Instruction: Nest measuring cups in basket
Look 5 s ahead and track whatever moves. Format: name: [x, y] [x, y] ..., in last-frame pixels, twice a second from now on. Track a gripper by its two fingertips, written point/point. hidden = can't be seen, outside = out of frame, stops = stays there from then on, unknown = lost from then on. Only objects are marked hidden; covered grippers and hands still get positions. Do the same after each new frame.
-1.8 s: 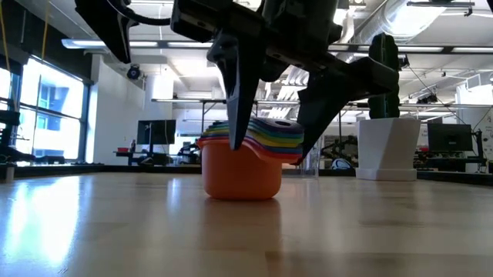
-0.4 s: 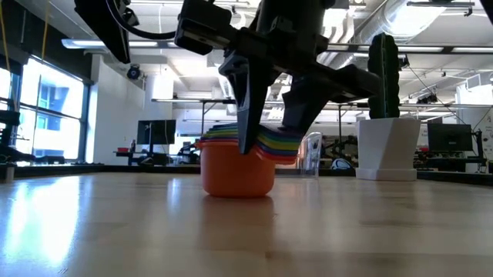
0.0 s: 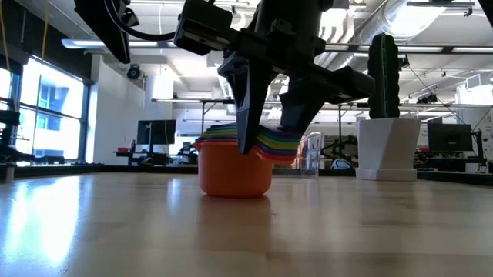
stack of colorful measuring cups: [242, 159] [241, 159] [235, 160] [232, 159] [231, 147] [234, 119] [246, 102] [254, 95] [255, 125] [263, 150] [267, 158]
robot's left gripper: [126, 62]/[122, 61] [126, 62]/[123, 61] [126, 62]/[123, 61] [126, 62]/[123, 61] [126, 62]/[123, 61] [126, 62]/[123, 61] [126, 62]/[123, 61] [135, 69]/[133, 68] [164, 76]/[165, 76] [163, 82]/[164, 83] [162, 84]/[163, 84]
robot's right gripper: [248, 156]/[274, 163] [247, 156]/[273, 162] [243, 158]/[265, 163] [239, 156]/[257, 159] [238, 148]/[253, 151] [242, 118]/[254, 122] [252, 102]/[262, 105] [259, 94]/[267, 97] [266, 122]/[272, 124] [275, 145]/[281, 147] [277, 151]/[285, 152]

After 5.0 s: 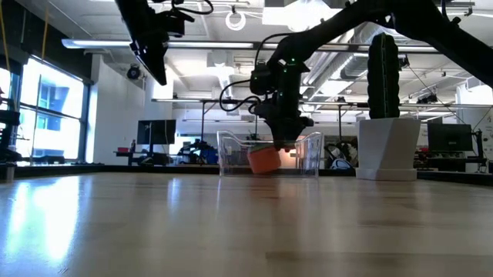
robot's left gripper: [162, 84]/[163, 84] [162, 84]/[163, 84] [164, 84]/[165, 83] [164, 61]/[165, 58] [148, 42]/[148, 38] [135, 61]/[135, 57] [134, 79]/[135, 74] [136, 79]/[135, 74] [135, 82]/[134, 77] [134, 83]/[134, 79] [130, 96]/[129, 93]
robot's right gripper: [277, 151]/[285, 152] [277, 151]/[286, 152] [274, 137]/[287, 140] [252, 87]/[262, 94] [237, 63]/[246, 73] [250, 68]/[259, 79] [290, 36]/[295, 53] [332, 28]/[333, 47] [350, 46]/[344, 69] [360, 65]/[355, 87] [373, 78]/[365, 100]

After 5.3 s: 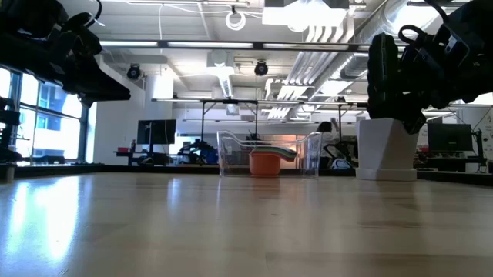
robot's left gripper: [129, 97]/[128, 94] [133, 87]/[132, 84] [138, 80]/[136, 77] [137, 93]/[137, 89] stops
robot's right gripper: [375, 86]/[366, 107] [380, 94]/[371, 114] [382, 99]/[371, 116] [386, 112]/[376, 128] stops

